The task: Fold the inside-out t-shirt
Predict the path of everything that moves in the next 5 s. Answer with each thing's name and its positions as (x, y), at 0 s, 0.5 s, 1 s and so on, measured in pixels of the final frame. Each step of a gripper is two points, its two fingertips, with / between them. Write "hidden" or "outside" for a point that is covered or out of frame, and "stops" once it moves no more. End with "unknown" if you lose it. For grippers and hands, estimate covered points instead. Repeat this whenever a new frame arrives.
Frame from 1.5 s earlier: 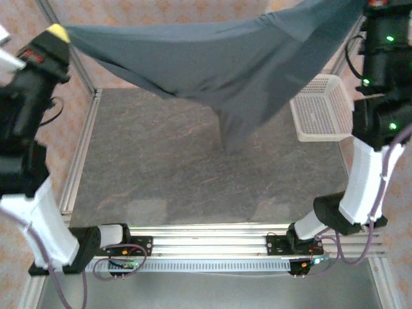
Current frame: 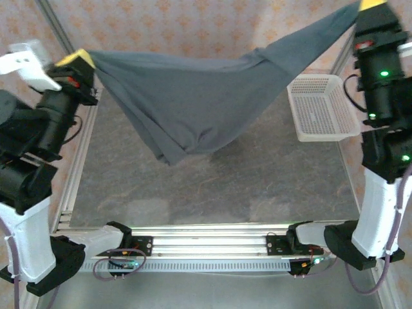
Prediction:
dark grey t-shirt: (207, 87) (208, 94) (209, 101) (209, 108) (218, 119) (228, 130) (237, 142) (236, 142) (236, 143) (227, 143) (218, 144)
robot's left gripper: (85, 51)/(85, 51) (14, 25)/(14, 25) (27, 26)/(27, 26) outside (36, 30)/(36, 30) (138, 57)/(143, 56) (139, 74)/(157, 69) (179, 125)/(192, 124) (179, 149)/(179, 149) (161, 143)/(174, 142) (160, 163)/(172, 162)
robot's right gripper: outside outside outside outside outside (280, 5)/(283, 11) (274, 32)/(288, 50) (249, 94)/(264, 105) (258, 140)/(264, 146) (257, 141)/(262, 146) (232, 144)/(240, 151)

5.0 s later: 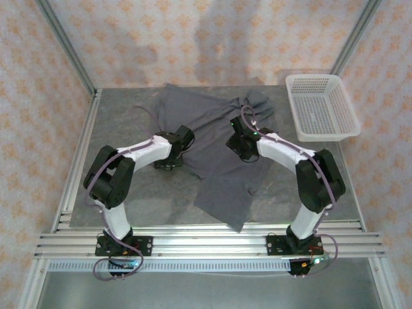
robot's left gripper: (160, 163)/(172, 162) (159, 160)/(162, 160) (140, 154)/(140, 153) (128, 159)/(139, 153) (136, 169)/(147, 163) (143, 145)/(143, 145) (144, 139)/(144, 139) (129, 148)/(135, 143) (165, 163)/(172, 152) (166, 157)/(167, 156) (137, 134)/(137, 134)
robot's right gripper: (232, 144)/(239, 150) (244, 155)/(247, 158) (260, 153)/(260, 153) (260, 151)/(261, 152) (184, 152)/(202, 149) (175, 164)/(187, 151) (176, 148)/(176, 148) (173, 136)/(173, 136) (172, 139)/(172, 139) (175, 137)/(175, 137) (184, 138)/(184, 138)

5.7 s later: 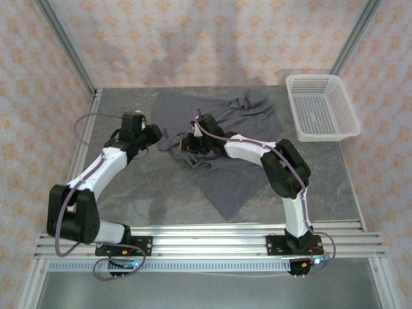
dark grey t-shirt: (223, 142) (221, 147) (222, 147) (219, 149) (207, 153) stops
robot's left gripper: (153, 135)/(158, 132) (165, 144)/(175, 142) (187, 144)/(198, 148) (188, 151)/(188, 151) (166, 147)/(166, 147) (162, 153)/(167, 152) (156, 154)/(161, 153) (154, 158)/(159, 157) (156, 156)/(156, 156) (154, 153)/(154, 153) (154, 153)/(154, 153)
robot's right gripper: (181, 147)/(181, 147) (194, 175)/(201, 175) (213, 164)/(221, 164) (227, 159)/(236, 161) (259, 177)/(271, 186) (256, 188)/(257, 189) (252, 180)/(252, 180) (252, 181)/(252, 181) (247, 180)/(253, 183) (250, 185)/(259, 190) (253, 192)/(254, 193)

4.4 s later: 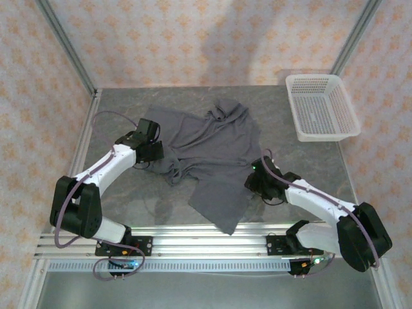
dark grey t-shirt: (209, 154) (208, 153) (207, 149) (208, 132) (209, 114) (210, 94) (210, 54) (212, 64) (215, 119) (214, 131) (215, 144)
robot's left gripper: (155, 153)/(155, 153) (154, 153)/(154, 153) (145, 147)/(145, 147) (83, 73)/(83, 73) (92, 65)/(92, 65) (65, 36)/(65, 36) (91, 4)/(91, 4) (101, 33)/(101, 33) (145, 150)/(145, 150) (133, 166)/(133, 166) (124, 168)/(137, 156)
robot's right gripper: (249, 183)/(258, 188) (249, 190)/(255, 193) (264, 161)/(264, 161) (323, 71)/(323, 71) (331, 44)/(331, 44) (355, 3)/(355, 3) outside (298, 9)/(298, 9) (264, 135)/(264, 135) (280, 155)/(280, 155) (284, 166)/(293, 175)

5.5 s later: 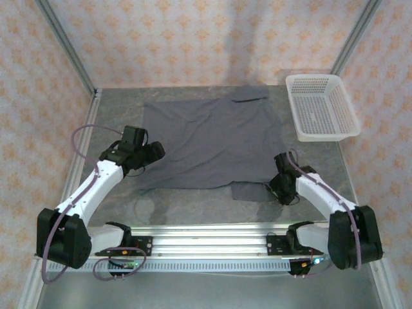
robot's left gripper: (145, 158)/(160, 151) (143, 157)/(158, 150) (143, 155)/(159, 148) (154, 149)/(157, 148) (157, 136)/(157, 136) (146, 126)/(146, 126) (138, 125)/(144, 119) (125, 148)/(137, 138) (121, 184)/(135, 172) (131, 193)/(142, 184) (134, 187)/(139, 182)
robot's right gripper: (271, 192)/(278, 198) (277, 194)/(277, 194) (285, 211)/(285, 211) (282, 162)/(285, 166) (258, 151)/(258, 151) (259, 152)/(259, 152) (263, 142)/(265, 145) (276, 180)/(282, 187) (280, 175)/(280, 175) (285, 174)/(285, 174) (285, 174)/(285, 174)

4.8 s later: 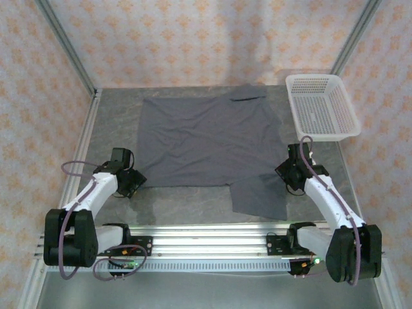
dark grey t-shirt: (214, 145) (214, 146) (215, 147) (216, 151) (216, 143) (216, 135) (215, 134) stops
robot's left gripper: (134, 190)/(142, 182) (135, 186)/(137, 183) (133, 183)/(133, 183) (134, 192)/(134, 192) (135, 154)/(135, 154) (135, 145)/(135, 145) (139, 141)/(139, 141) (135, 141)/(138, 138) (146, 144)/(158, 138) (156, 160)/(172, 156) (159, 162)/(175, 159)
robot's right gripper: (285, 174)/(285, 174) (285, 174)/(285, 174) (288, 177)/(288, 177) (288, 189)/(288, 189) (287, 153)/(287, 153) (282, 139)/(282, 139) (280, 139)/(280, 139) (281, 127)/(287, 134) (283, 174)/(289, 180) (282, 176)/(282, 176) (271, 119)/(271, 119)

